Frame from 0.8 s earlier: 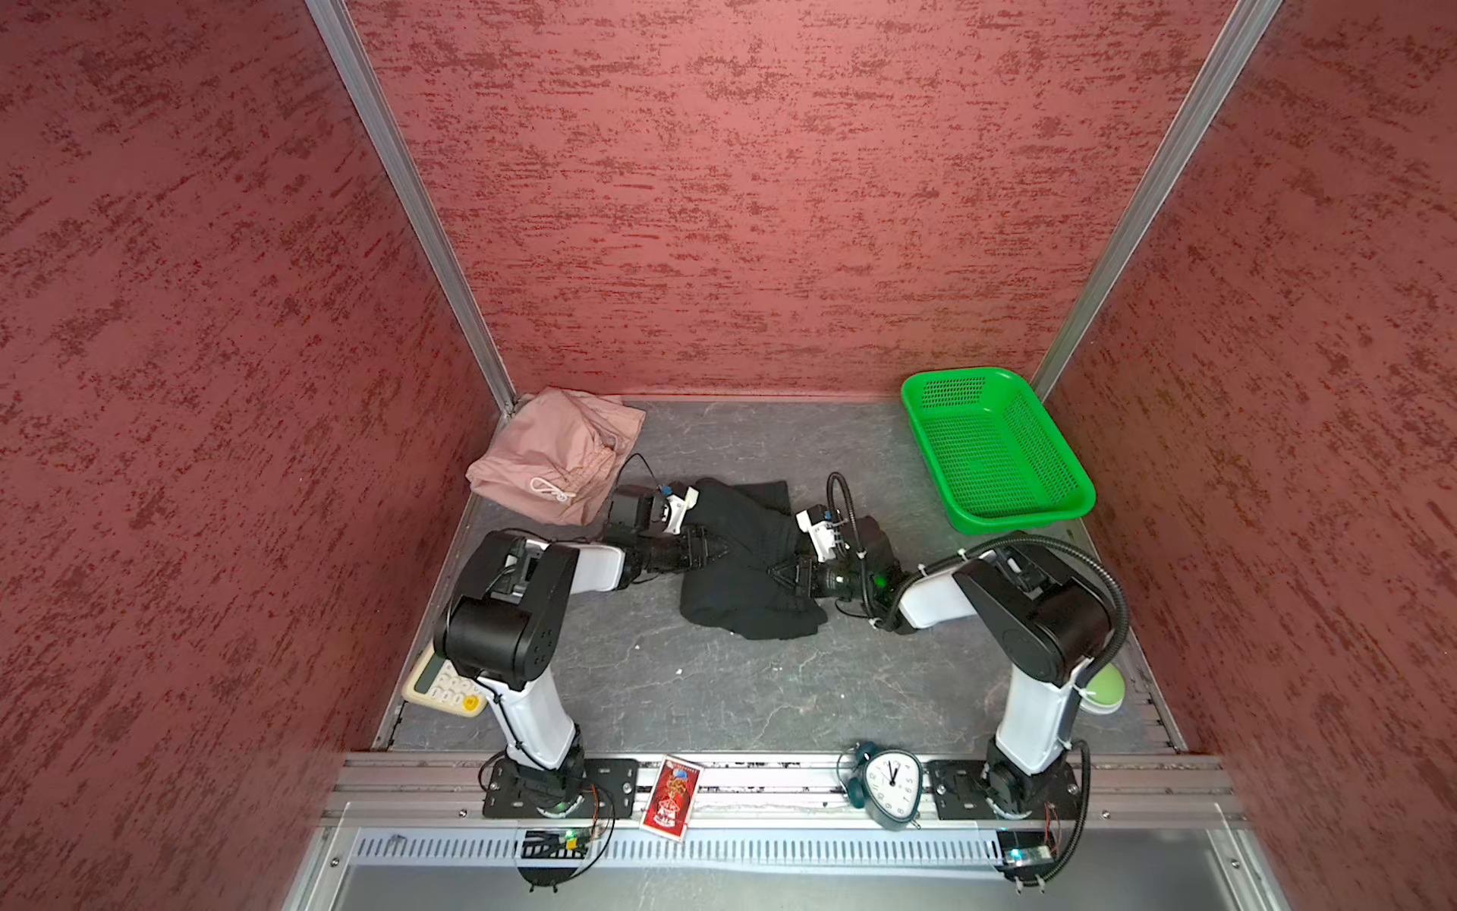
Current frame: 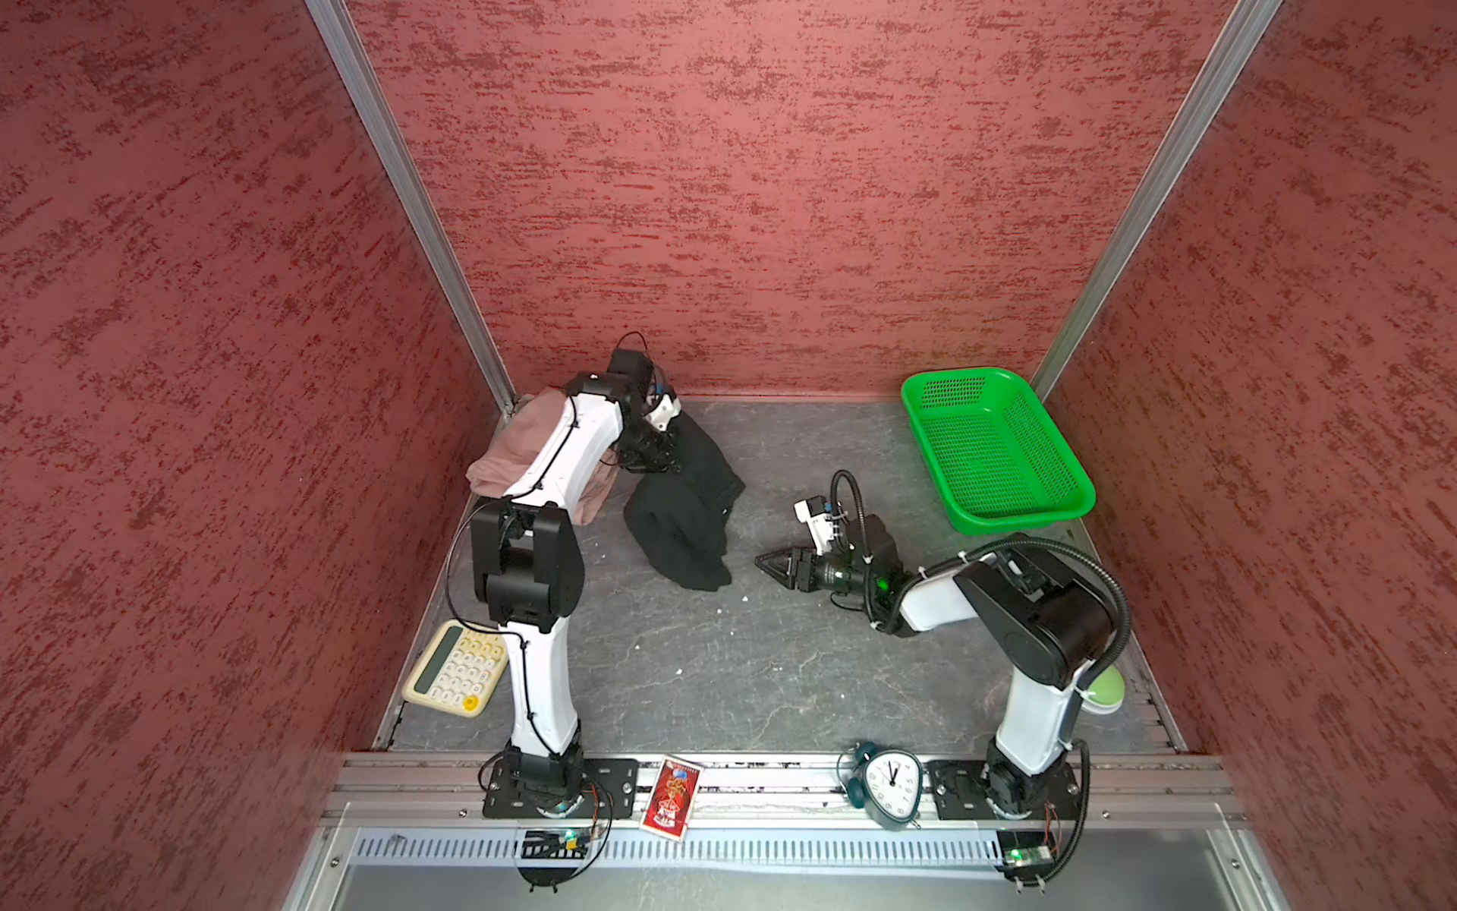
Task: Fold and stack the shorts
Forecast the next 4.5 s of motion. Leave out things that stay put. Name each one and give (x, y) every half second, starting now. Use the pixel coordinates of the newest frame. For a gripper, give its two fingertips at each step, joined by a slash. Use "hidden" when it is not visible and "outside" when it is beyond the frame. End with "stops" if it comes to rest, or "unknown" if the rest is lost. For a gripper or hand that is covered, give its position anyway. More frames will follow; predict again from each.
black shorts: (683, 503) (640, 449) (592, 450) (551, 454) (537, 467) stops
robot's left gripper: (674, 471)/(680, 470) (633, 417)/(638, 416) (574, 399)/(578, 397) (517, 433)/(553, 418) (488, 374)/(546, 381) (510, 390)/(574, 387) (530, 528)/(589, 514) (544, 538)/(597, 525) (572, 510)/(624, 507) (571, 509)/(623, 505)
robot's right gripper: (757, 559)/(769, 558) (757, 559)/(767, 558) (753, 556)/(763, 557) (739, 558)/(748, 558) (732, 562)/(744, 561) (767, 508)/(793, 503) (944, 489)/(998, 506) (960, 513)/(1016, 526) (949, 512)/(1005, 521) (949, 512)/(1004, 521)

